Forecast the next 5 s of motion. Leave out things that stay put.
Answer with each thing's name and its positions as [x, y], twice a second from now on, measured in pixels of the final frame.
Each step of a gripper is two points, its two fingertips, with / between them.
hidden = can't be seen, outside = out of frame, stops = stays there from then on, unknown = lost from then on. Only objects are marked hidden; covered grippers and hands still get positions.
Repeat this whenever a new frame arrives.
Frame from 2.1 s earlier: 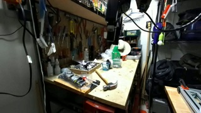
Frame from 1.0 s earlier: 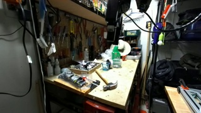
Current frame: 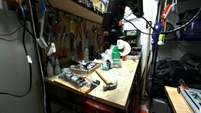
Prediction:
gripper: [114, 45]/[107, 43] [112, 49]/[103, 48] [114, 57]/[104, 59] [113, 60]/[103, 62] [113, 61]/[103, 63] [109, 66]/[100, 67] [106, 69]/[96, 70] [103, 70]/[94, 71] [101, 70]/[94, 72] [99, 71]/[95, 72] [100, 71]/[95, 72]

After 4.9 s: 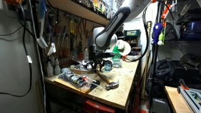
claw hammer with wooden handle: [108, 82] [109, 80] [108, 78] [108, 74] [106, 70] [103, 66] [98, 63] [95, 61] stops
gripper: [100, 71]/[95, 72] [99, 71]/[96, 71] [98, 64]/[95, 65] [98, 56]/[95, 56] [100, 49]/[97, 49] [101, 46]/[98, 46] [101, 44]/[97, 43] [100, 42]/[96, 42] [99, 41]/[95, 41] stops

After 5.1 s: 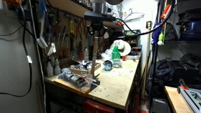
claw hammer with wooden handle: [94, 61] [94, 60] [93, 60] [92, 60] [90, 60] [87, 59] [84, 60] [81, 60] [80, 60] stops
gripper: [98, 41]/[94, 41] [98, 40]/[94, 40] [99, 40]/[95, 40] [97, 41]/[93, 40] [94, 40]/[90, 40] [91, 40]/[87, 40] [87, 40]/[84, 40] [85, 41]/[81, 40] [85, 40]/[79, 39] [87, 39]/[77, 37] [86, 39]/[76, 37]

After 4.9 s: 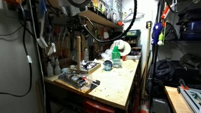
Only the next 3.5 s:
gripper: [86, 39]/[76, 37] [85, 38]/[73, 38] [83, 39]/[70, 40] [83, 39]/[69, 41] [92, 37]/[79, 41] [106, 34]/[96, 38] [117, 35]/[111, 36] [120, 36]/[114, 36]

